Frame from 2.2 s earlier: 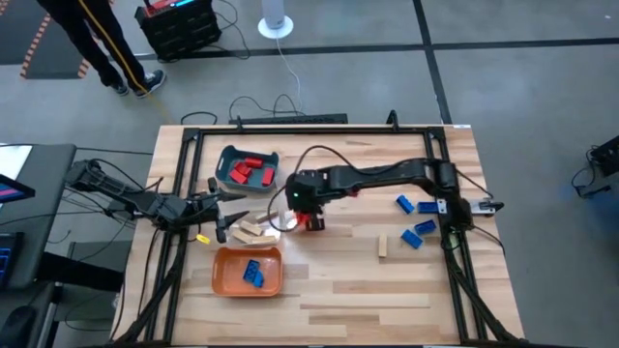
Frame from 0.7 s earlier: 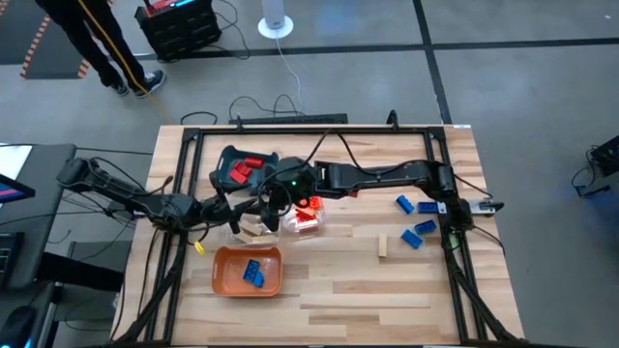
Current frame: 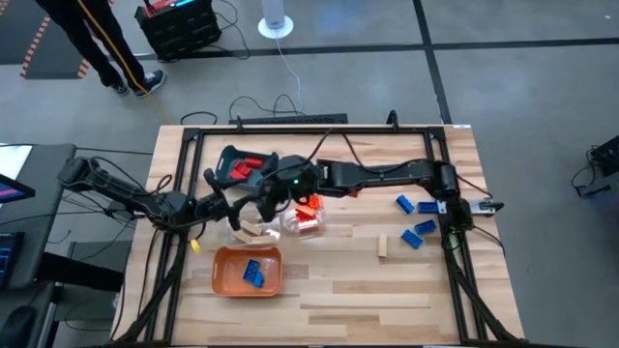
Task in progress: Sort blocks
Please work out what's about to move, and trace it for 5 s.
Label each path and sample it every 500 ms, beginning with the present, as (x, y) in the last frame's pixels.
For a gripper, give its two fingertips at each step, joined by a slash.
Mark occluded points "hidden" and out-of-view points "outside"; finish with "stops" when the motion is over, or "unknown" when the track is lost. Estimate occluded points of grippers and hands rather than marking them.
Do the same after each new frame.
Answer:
robot's left gripper: (249, 180)/(256, 194) (250, 192)/(255, 207) (247, 192)/(252, 207) (240, 187)/(246, 203) (245, 200)/(250, 214) (251, 205)/(254, 219) (251, 204)/(254, 220) (252, 210)/(252, 227) (253, 216)/(252, 232) stops
robot's right gripper: (245, 196)/(249, 190) (261, 179)/(261, 169) (265, 183)/(264, 174) (280, 197)/(278, 189) (264, 202)/(268, 195) (259, 191)/(264, 188) (272, 168)/(277, 166) (348, 170)/(353, 167) (385, 194)/(391, 188) (402, 206)/(412, 195) (398, 211)/(407, 203)

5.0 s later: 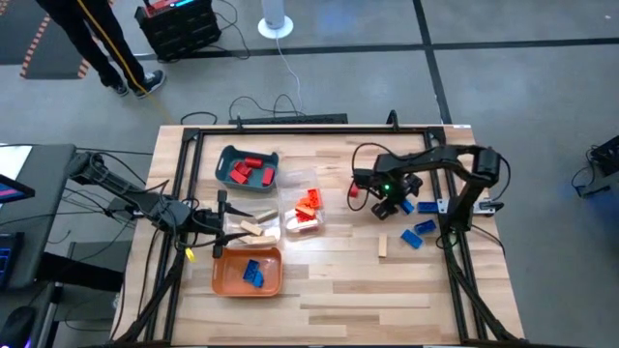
robot's left gripper: (253, 217)/(252, 233) (253, 217)/(252, 233) (253, 217)/(252, 233) (253, 218)/(252, 233) (253, 216)/(252, 232) (253, 192)/(257, 206) (264, 192)/(267, 207) (277, 194)/(278, 206) (282, 201)/(282, 203) (281, 206)/(281, 208) (281, 205)/(281, 208)
robot's right gripper: (398, 211)/(407, 203) (398, 211)/(401, 208) (397, 206)/(398, 206) (382, 197)/(383, 197) (348, 194)/(350, 190) (299, 179)/(300, 179) (272, 196)/(272, 196) (265, 201)/(266, 200) (266, 207)/(267, 206) (268, 214)/(268, 213) (270, 221)/(270, 220)

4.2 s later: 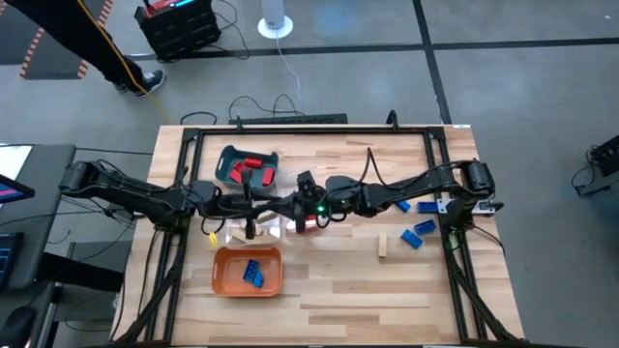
blue brick: (400, 203) (400, 203) (400, 203) (400, 203) (400, 203) (400, 203) (400, 203) (400, 203) (399, 203) hidden (310, 216)
robot's left gripper: (282, 201)/(282, 203) (281, 206)/(281, 209) (281, 205)/(281, 208) (281, 199)/(281, 214) (271, 214)/(269, 231) (262, 228)/(260, 244) (258, 234)/(255, 249) (257, 233)/(254, 248) (256, 233)/(253, 248) (256, 230)/(253, 245) (250, 225)/(249, 239)
robot's right gripper: (266, 208)/(267, 207) (270, 217)/(270, 216) (270, 221)/(270, 220) (271, 226)/(271, 222) (310, 208)/(311, 204) (376, 194)/(385, 185) (394, 202)/(407, 192) (398, 208)/(407, 200) (389, 205)/(389, 205) (347, 199)/(347, 199) (309, 219)/(310, 218)

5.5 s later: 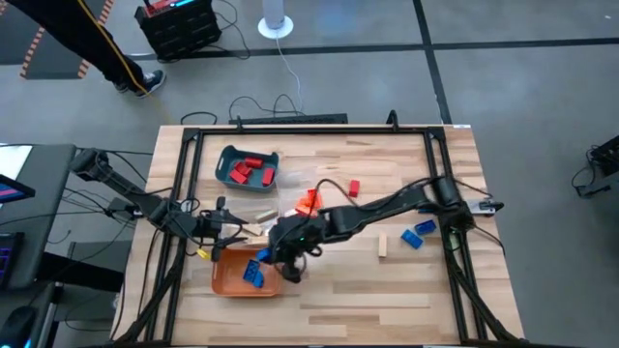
blue brick: (264, 254) (259, 268) (261, 271) (263, 274) (263, 274) (263, 274) (263, 274) (263, 274) (263, 273) stops
blue brick: (412, 239) (412, 239) (412, 239) (412, 239) (414, 240) (415, 241) (397, 236) (320, 227) (267, 260) (269, 275) (272, 278)
robot's right gripper: (265, 261)/(265, 260) (259, 275)/(259, 265) (329, 237)/(335, 227) (396, 236)/(405, 229) (403, 234)/(412, 223) (406, 244)/(414, 235) (397, 240)/(399, 238) (312, 235)/(313, 232) (260, 271)/(260, 266) (277, 263)/(280, 248) (337, 243)/(344, 233)

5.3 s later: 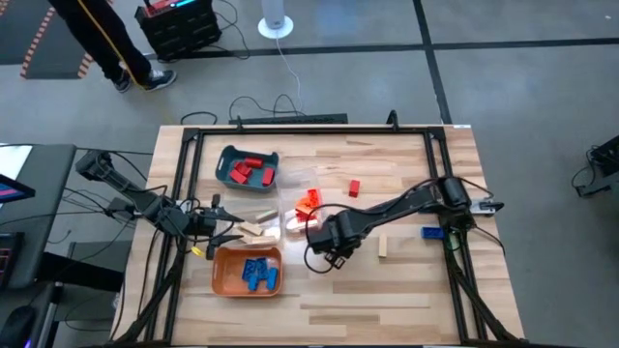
wooden block: (382, 246) hidden hidden hidden hidden (307, 225) (255, 224) (261, 222) (266, 219) stops
robot's right gripper: (348, 247)/(355, 238) (377, 234)/(386, 231) (370, 242)/(383, 239) (374, 244)/(380, 242) (370, 240)/(370, 240) (309, 232)/(309, 232) (260, 227)/(260, 227) (254, 234)/(257, 223) (301, 200)/(307, 189) (358, 192)/(364, 181) (402, 213)/(407, 205)

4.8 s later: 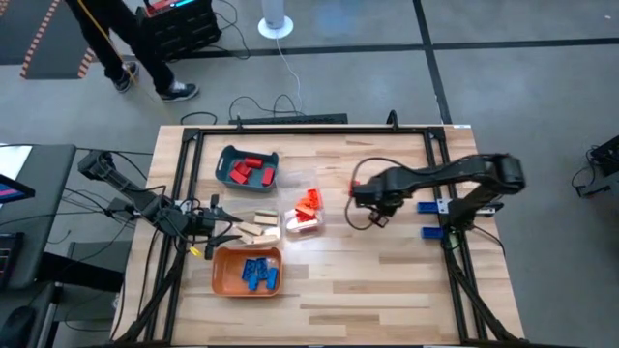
dark blue brick: (427, 207) (427, 207) (427, 207) (427, 210) (427, 213) (427, 217) (428, 217) (428, 217) (414, 210) (339, 204) (296, 237)
robot's right gripper: (388, 204)/(394, 196) (412, 217)/(418, 204) (427, 213)/(430, 200) (426, 214)/(429, 204) (413, 214)/(413, 204) (415, 215)/(419, 201) (424, 221)/(429, 206) (426, 222)/(429, 211) (412, 215)/(413, 211) (339, 210)/(341, 206) (277, 255)/(277, 250)

